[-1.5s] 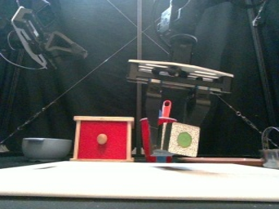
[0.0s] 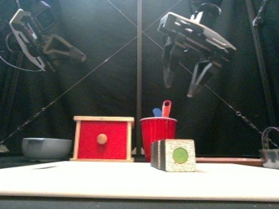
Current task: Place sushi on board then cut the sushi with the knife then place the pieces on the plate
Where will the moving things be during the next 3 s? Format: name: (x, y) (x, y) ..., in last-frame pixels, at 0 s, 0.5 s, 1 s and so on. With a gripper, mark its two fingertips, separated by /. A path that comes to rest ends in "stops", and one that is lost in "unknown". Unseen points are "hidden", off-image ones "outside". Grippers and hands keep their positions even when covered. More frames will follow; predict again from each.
left gripper: (84, 59)/(54, 72) (85, 60)/(54, 72) (86, 59)/(54, 72) (86, 59)/(54, 72) (86, 61)/(54, 74) (84, 64)/(52, 76) (83, 65)/(51, 77)
right gripper: (168, 88)/(190, 96) (174, 79)/(186, 88) (177, 84)/(183, 91) (173, 94)/(173, 100) (170, 102)/(166, 105) (169, 104)/(164, 107) (168, 106)/(165, 109)

